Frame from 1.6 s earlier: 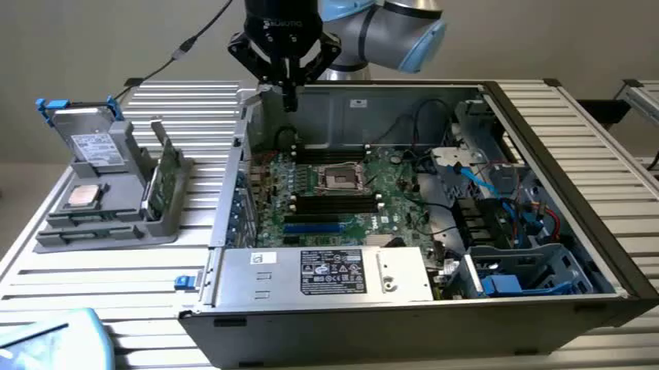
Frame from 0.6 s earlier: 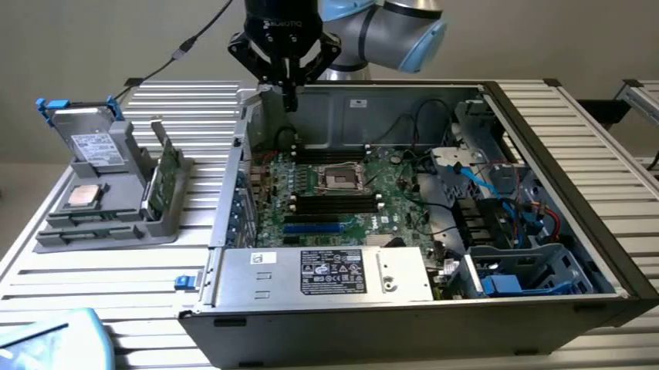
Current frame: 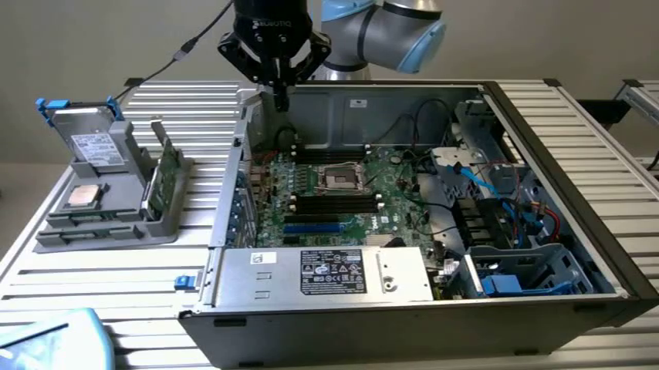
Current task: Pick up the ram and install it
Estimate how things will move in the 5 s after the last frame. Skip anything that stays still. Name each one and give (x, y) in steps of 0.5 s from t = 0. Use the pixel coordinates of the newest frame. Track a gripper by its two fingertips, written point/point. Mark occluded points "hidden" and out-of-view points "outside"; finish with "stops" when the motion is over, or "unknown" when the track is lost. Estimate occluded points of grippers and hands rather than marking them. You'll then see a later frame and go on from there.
gripper: (284, 105)/(284, 105) (268, 106)/(267, 106) (250, 106)/(250, 106) (233, 107)/(232, 107) (216, 107)/(215, 107) (198, 108)/(198, 108) (181, 109)/(180, 109) (163, 109)/(163, 109) (145, 110)/(145, 110) (128, 111)/(127, 111) (110, 112)/(110, 112)

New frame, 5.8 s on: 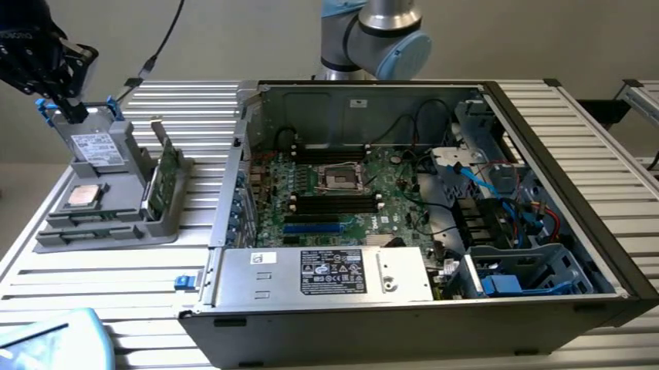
gripper: (81, 117)/(80, 117) (65, 124)/(64, 124) (53, 133)/(52, 133) (42, 140)/(42, 140) (38, 142)/(37, 142) (38, 142)/(37, 142) (38, 142)/(37, 142) (38, 143)/(37, 143) (38, 145)/(37, 145) (38, 147)/(38, 147) (39, 150)/(39, 150)

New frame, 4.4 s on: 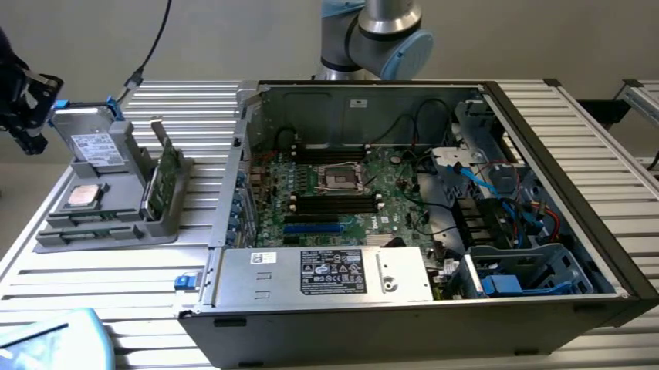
gripper: (38, 147)/(38, 147) (39, 149)/(38, 149) (40, 152)/(39, 152) (40, 155)/(40, 155) (41, 158)/(41, 158) (42, 160)/(42, 161) (43, 163)/(43, 163) (44, 166)/(44, 166) (46, 168)/(45, 169) (47, 171)/(47, 172) (50, 175)/(49, 175)

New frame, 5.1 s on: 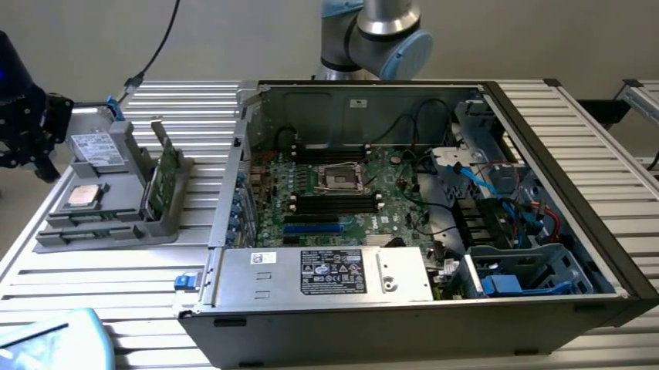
gripper: (50, 176)/(50, 176) (53, 179)/(52, 179) (55, 183)/(55, 183) (58, 186)/(58, 186) (61, 189)/(60, 190) (63, 192)/(63, 192) (66, 194)/(66, 195) (67, 195)/(67, 195) (69, 191)/(65, 199) (72, 191)/(65, 202) (75, 195)/(68, 207)

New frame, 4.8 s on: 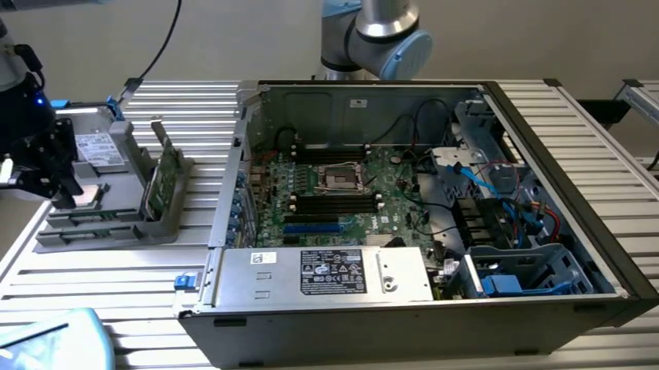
gripper: (73, 194)/(67, 205) (77, 198)/(70, 209) (79, 202)/(73, 213) (80, 206)/(74, 217) (81, 210)/(75, 221) (81, 213)/(76, 224) (84, 216)/(79, 227) (87, 219)/(82, 231) (89, 222)/(85, 233) stops

